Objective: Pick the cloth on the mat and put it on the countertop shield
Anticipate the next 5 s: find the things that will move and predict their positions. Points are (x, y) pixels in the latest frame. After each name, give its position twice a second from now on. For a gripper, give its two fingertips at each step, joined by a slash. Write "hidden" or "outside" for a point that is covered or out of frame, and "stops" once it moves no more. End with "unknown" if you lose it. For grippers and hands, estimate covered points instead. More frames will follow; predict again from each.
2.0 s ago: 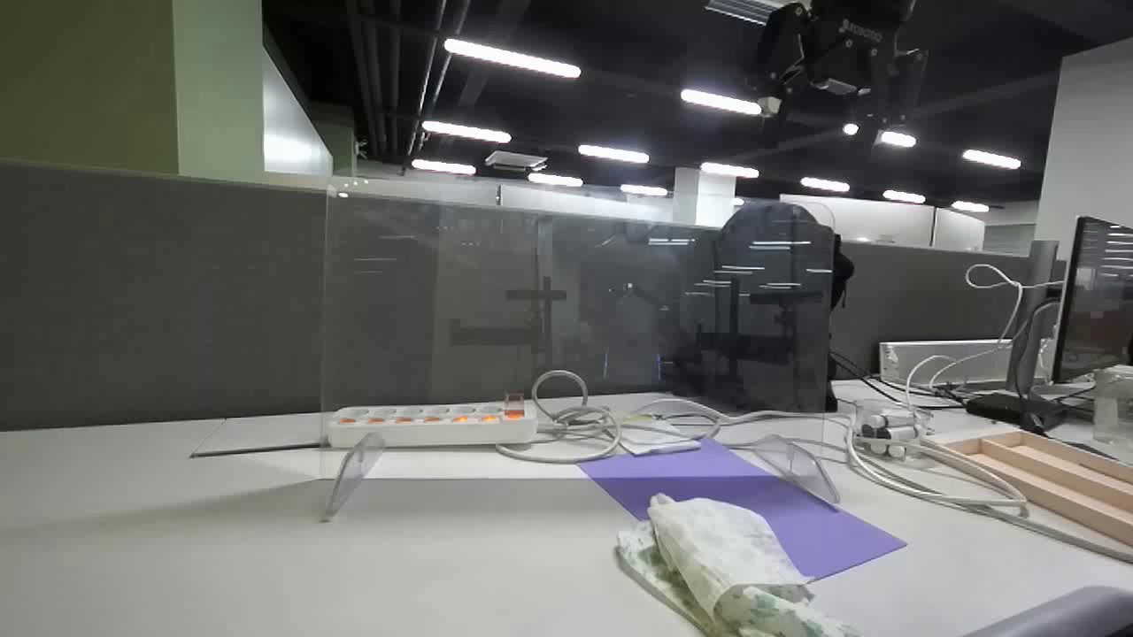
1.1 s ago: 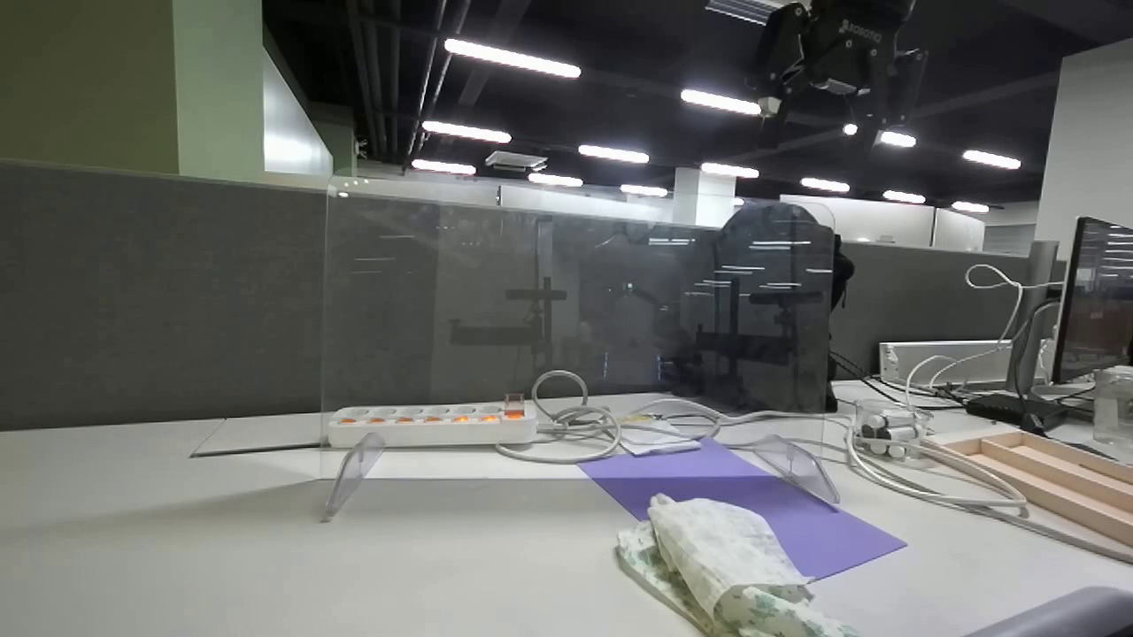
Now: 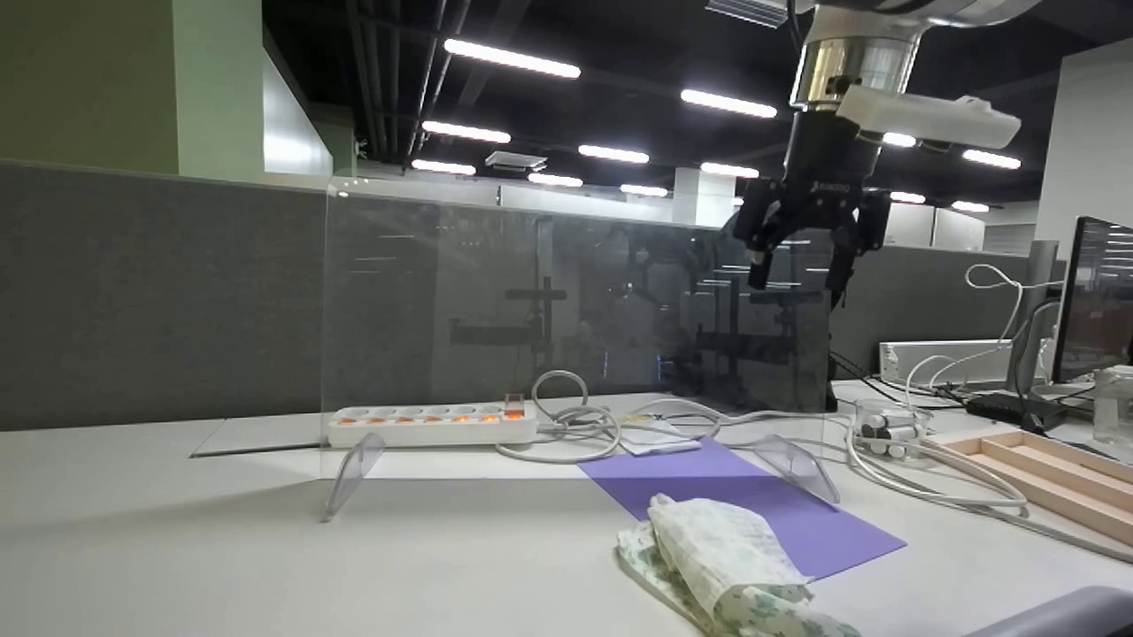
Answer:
gripper: (831, 288)/(760, 287) (819, 312)/(749, 313) (796, 340)/(732, 338) (780, 415)/(724, 415) (786, 453)/(736, 462) (777, 467)/(729, 484) (782, 486)/(734, 506) (777, 504)/(730, 526) (758, 520)/(721, 544) (745, 536)/(731, 545) (724, 536)/(724, 536)

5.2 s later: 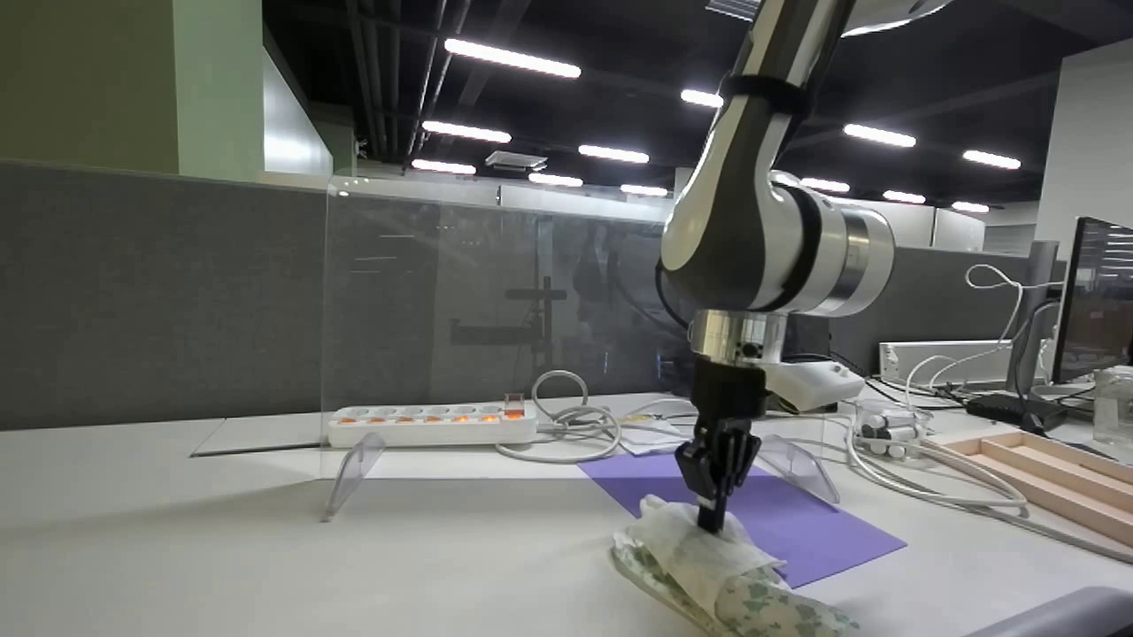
white cloth with green pattern: (720, 573) (702, 552) (628, 484) (576, 431) (556, 401) (517, 356) (471, 306) (443, 245) (451, 181) (467, 173) (506, 187)
gripper: (712, 526)/(711, 527) (654, 487)/(654, 487) (597, 358)/(597, 358) (566, 272)/(565, 272) (556, 267)/(556, 267) (515, 220)/(514, 220) (475, 160)/(475, 160) (454, 94)/(454, 94) (481, 28)/(480, 28) (497, 40)/(497, 40) (564, 79)/(564, 79)

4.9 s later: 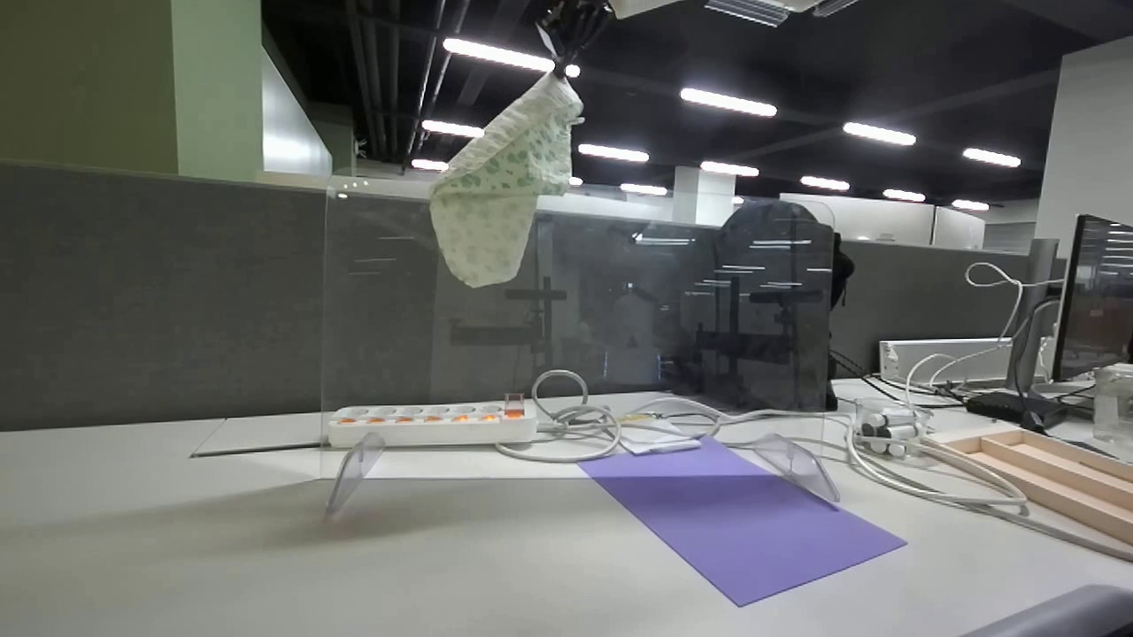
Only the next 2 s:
white cloth with green pattern: (503, 184) (527, 206) (545, 218) (567, 231) (568, 241)
gripper: (559, 74)/(558, 74) (579, 107)/(579, 107) (603, 126)/(603, 126) (620, 157)/(620, 157) (605, 182)/(604, 182)

